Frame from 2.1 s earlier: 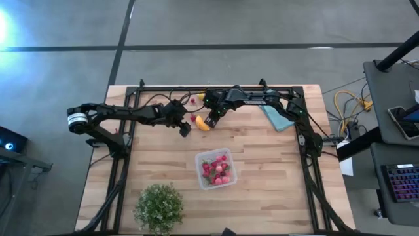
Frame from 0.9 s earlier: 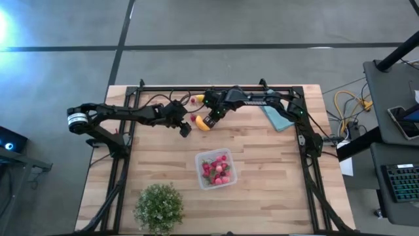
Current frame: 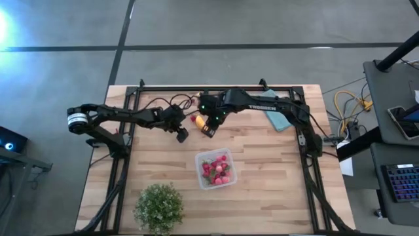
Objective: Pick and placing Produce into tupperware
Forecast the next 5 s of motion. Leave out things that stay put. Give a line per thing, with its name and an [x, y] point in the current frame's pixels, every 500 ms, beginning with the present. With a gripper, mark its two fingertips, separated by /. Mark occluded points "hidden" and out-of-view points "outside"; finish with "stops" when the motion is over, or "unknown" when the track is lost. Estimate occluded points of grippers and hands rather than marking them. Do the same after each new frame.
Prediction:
robot's left gripper: [183, 125]/[188, 132] [185, 129]/[190, 137] [185, 133]/[189, 141] [184, 135]/[187, 143] [189, 119]/[189, 130] [194, 97]/[197, 105] [196, 94]/[201, 101] [200, 93]/[206, 99] [200, 93]/[204, 101] stops
robot's right gripper: [210, 127]/[211, 125] [215, 151]/[216, 149] [214, 170]/[215, 168] [211, 170]/[218, 162] [222, 141]/[231, 134] [244, 120]/[255, 116] stops

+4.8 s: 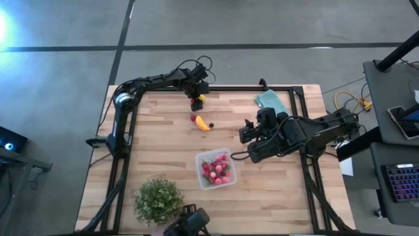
yellow lemon: [201, 98] [204, 98] [203, 98] [203, 99] [205, 109] [208, 126] [210, 142] [208, 153] [207, 160] stops
robot's left gripper: [199, 96]/[201, 105] [204, 92]/[204, 102] [203, 96]/[203, 105] [202, 95]/[202, 104] [202, 96]/[203, 103] [207, 101]/[207, 108] [211, 141]/[209, 150] [211, 154]/[211, 163] [209, 146]/[210, 158] [194, 95]/[202, 102] [195, 95]/[203, 100]
robot's right gripper: [246, 120]/[257, 116] [247, 130]/[257, 125] [248, 134]/[258, 128] [248, 134]/[258, 128] [248, 134]/[258, 129] [248, 135]/[258, 130] [250, 149]/[260, 143] [252, 153]/[261, 148] stops

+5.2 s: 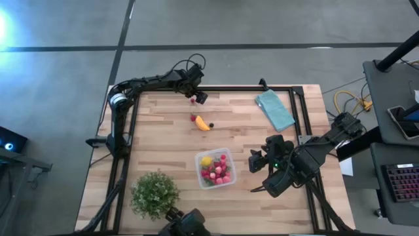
small red cherry: [192, 100] [192, 100] [192, 100] [192, 100] hidden hidden hidden hidden hidden hidden [213, 165]
robot's left gripper: [192, 94]/[200, 99] [189, 95]/[197, 99] [186, 95]/[196, 99] [188, 97]/[196, 101] [189, 99]/[195, 101] [190, 100]/[194, 101] [193, 101]/[196, 102] [209, 113]/[211, 115] [212, 155]/[214, 158] [211, 160]/[215, 167] [204, 146]/[210, 157]
robot's right gripper: [252, 150]/[261, 146] [252, 150]/[262, 146] [252, 150]/[262, 146] [252, 150]/[262, 146] [252, 150]/[262, 146] [252, 150]/[262, 146] [252, 149]/[262, 146] [257, 155]/[267, 150] [260, 154]/[269, 148] [261, 156]/[270, 150] [251, 150]/[257, 141]

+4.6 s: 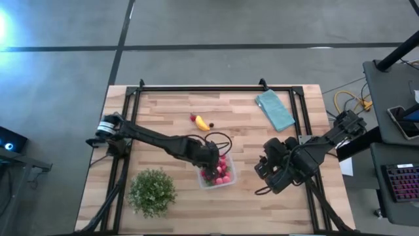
robot's left gripper: [211, 159]/[216, 167] [199, 136]/[205, 147] [177, 117]/[185, 127] [172, 113]/[179, 122] [173, 104]/[181, 112] [173, 103]/[181, 111] [172, 103]/[179, 110] [167, 105]/[175, 112] [166, 105]/[174, 113] [167, 106]/[175, 114] [171, 109]/[177, 118]
robot's right gripper: [261, 156]/[270, 149] [243, 150]/[248, 140] [220, 131]/[223, 124] [214, 127]/[215, 120] [215, 129]/[215, 121] [212, 128]/[213, 120] [211, 129]/[213, 122] [212, 128]/[213, 123] [212, 127]/[212, 124] [222, 132]/[222, 129] [224, 163]/[225, 158]

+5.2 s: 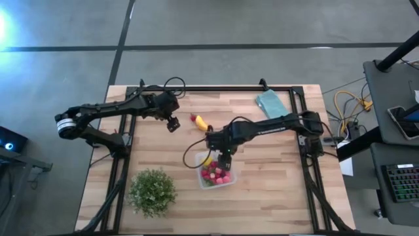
robot's left gripper: [172, 111]/[178, 120] [183, 113]/[184, 123] [186, 117]/[191, 126] [186, 112]/[195, 116] [187, 111]/[195, 114] [191, 115]/[199, 118] [190, 117]/[198, 120] [192, 117]/[198, 120] stops
robot's right gripper: [223, 160]/[224, 153] [222, 132]/[226, 124] [237, 96]/[244, 89] [249, 80]/[257, 73] [249, 75]/[257, 68] stops

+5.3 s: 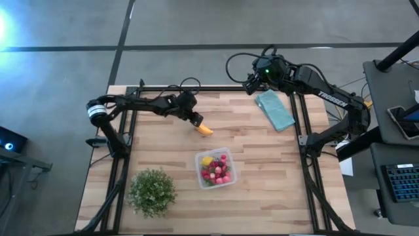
clear plastic tupperware: [216, 168] [216, 168] [218, 172] [219, 176] stops
robot's left gripper: [196, 116]/[199, 118] [208, 129]/[209, 133] [215, 158]/[216, 162] [219, 168]/[221, 171] [219, 162]/[223, 169] [214, 135]/[216, 146] [203, 123]/[201, 133] [204, 125]/[201, 134] stops
robot's right gripper: [249, 74]/[257, 68] [249, 79]/[258, 73] [249, 84]/[256, 77] [249, 85]/[256, 77] [250, 84]/[257, 76] [255, 81]/[262, 73] [255, 82]/[263, 74] stops

